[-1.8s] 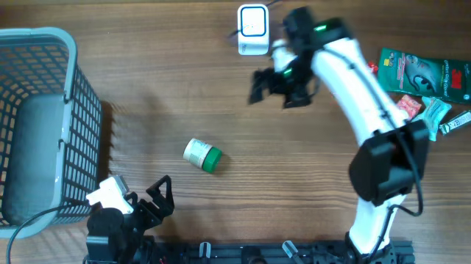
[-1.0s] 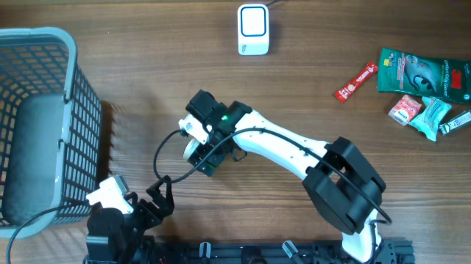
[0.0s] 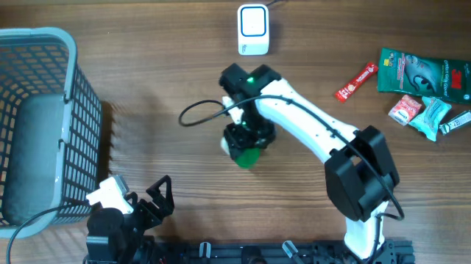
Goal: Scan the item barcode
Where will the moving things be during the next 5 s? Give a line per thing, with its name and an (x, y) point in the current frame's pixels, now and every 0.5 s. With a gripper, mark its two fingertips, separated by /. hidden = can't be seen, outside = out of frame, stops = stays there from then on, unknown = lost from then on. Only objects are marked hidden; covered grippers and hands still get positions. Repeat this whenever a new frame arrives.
white jar with green lid: (241, 151) (265, 164) (274, 170) (270, 166) (266, 161) (263, 158) (263, 158) (262, 159) (261, 160) (260, 159) (262, 154)
right gripper: (233, 157)/(255, 144) (254, 166)/(277, 155) (263, 172)/(286, 164) (281, 152)/(308, 157) (298, 132)/(330, 151) (293, 126)/(327, 149) (254, 141)/(288, 154) (247, 146)/(278, 159) (247, 148)/(275, 163) (244, 150)/(273, 166) (247, 145)/(276, 159)

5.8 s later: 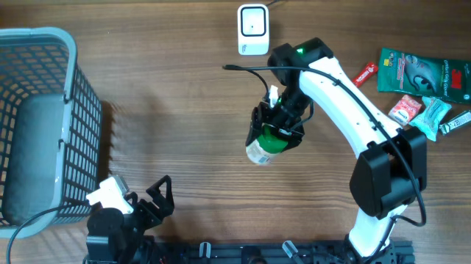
white jar with green lid: (266, 146) hidden hidden hidden (370, 107) (404, 139) hidden hidden (405, 139) hidden hidden
right gripper: (252, 139)/(282, 149) (251, 105)/(279, 111) (250, 72)/(276, 74) (267, 56)/(294, 55) (351, 102)/(382, 110) (385, 123)/(406, 148) (340, 116)/(369, 141) (294, 109)/(333, 135) (291, 48)/(328, 63) (337, 76)/(393, 57) (341, 108)/(396, 88)

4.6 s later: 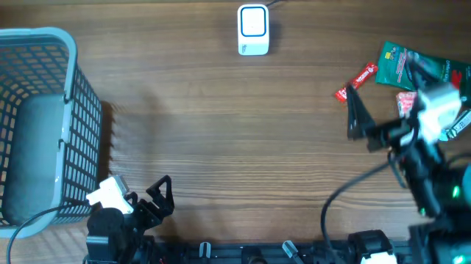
left gripper: (132, 193)/(168, 176) (132, 193)/(168, 176) (132, 193)/(168, 176) (131, 189)/(166, 172) (126, 169)/(160, 154) (121, 148)/(153, 136) (117, 142)/(154, 132) (122, 141)/(164, 137) stops
right gripper: (349, 87)/(409, 59) (339, 113)/(393, 96) (332, 135)/(380, 127) (334, 136)/(379, 131) stops

